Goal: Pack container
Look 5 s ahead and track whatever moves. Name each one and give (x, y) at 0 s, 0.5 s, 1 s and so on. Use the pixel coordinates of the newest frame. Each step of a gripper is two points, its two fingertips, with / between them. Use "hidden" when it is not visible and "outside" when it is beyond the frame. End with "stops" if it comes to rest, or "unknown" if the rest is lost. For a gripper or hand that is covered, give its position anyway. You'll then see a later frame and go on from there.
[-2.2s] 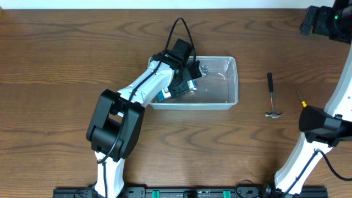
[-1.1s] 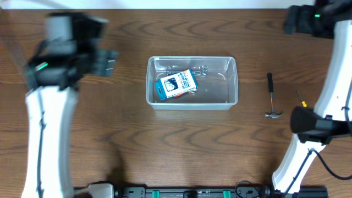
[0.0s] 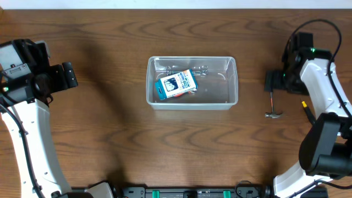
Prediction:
small claw hammer with black grip: (272, 96) (272, 96) (272, 96) (272, 96) (272, 96) (269, 96) (267, 96) (268, 96) (271, 58) (223, 56) (205, 71)
robot's right gripper: (268, 89)/(296, 92) (263, 99)/(289, 102) (259, 104)/(285, 107) (256, 104)/(281, 107) (259, 104)/(278, 106) (264, 104)/(272, 105) (267, 104)/(270, 105) (268, 104)/(269, 104) (273, 66)/(274, 66) (217, 60)/(218, 59) (213, 95)/(212, 92)

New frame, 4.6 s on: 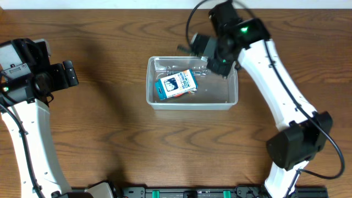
small claw hammer with black grip: (210, 58) (203, 74) (196, 90) (194, 97) stops
robot's right gripper: (213, 68)/(214, 67) (213, 97)/(213, 94) (210, 86)/(212, 78) (298, 60)/(337, 55) (318, 97)/outside (302, 113)/(335, 118) (299, 102)/(327, 97) (301, 113)/(327, 109) (301, 117)/(327, 114) (299, 119)/(324, 116) (303, 117)/(315, 114)

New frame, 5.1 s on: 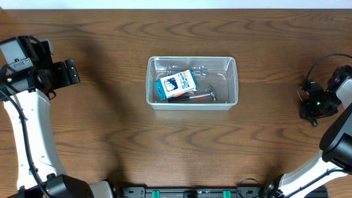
black and yellow screwdriver: (307, 109) (306, 109) (306, 109) (263, 83) (219, 56) (208, 95) (208, 101) stops
robot's left gripper: (43, 78)/(73, 71) (43, 78)/(73, 71) (43, 78)/(73, 71) (42, 77)/(74, 72) (42, 77)/(73, 72) (43, 78)/(74, 72) (43, 79)/(74, 73) (43, 79)/(74, 73) (43, 79)/(74, 73) (63, 70)/(93, 69) (97, 74)/(129, 86)
robot's right gripper: (304, 116)/(314, 114) (306, 116)/(311, 115) (307, 115)/(311, 115) (310, 81)/(314, 81) (221, 63)/(222, 59) (213, 98)/(212, 95) (214, 104)/(213, 100) (212, 105)/(212, 93) (216, 30)/(240, 8) (314, 26)/(351, 29) (313, 58)/(351, 65)

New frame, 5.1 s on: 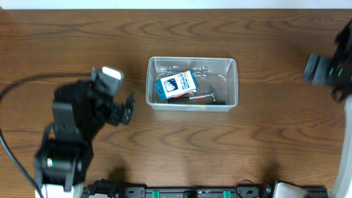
robot's left gripper: (100, 82)/(132, 95) (99, 114)/(131, 125) (87, 118)/(120, 123) (86, 118)/(120, 123) (86, 118)/(120, 123) (86, 118)/(120, 123) (86, 118)/(120, 123) (86, 118)/(120, 123) (90, 129)/(123, 136) (94, 111)/(127, 116) (99, 110)/(129, 112)
robot's right gripper: (305, 74)/(343, 82) (287, 125)/(323, 134) (284, 129)/(320, 137) (284, 129)/(320, 137) (272, 128)/(307, 130) (257, 108)/(287, 106) (255, 110)/(286, 109) stops

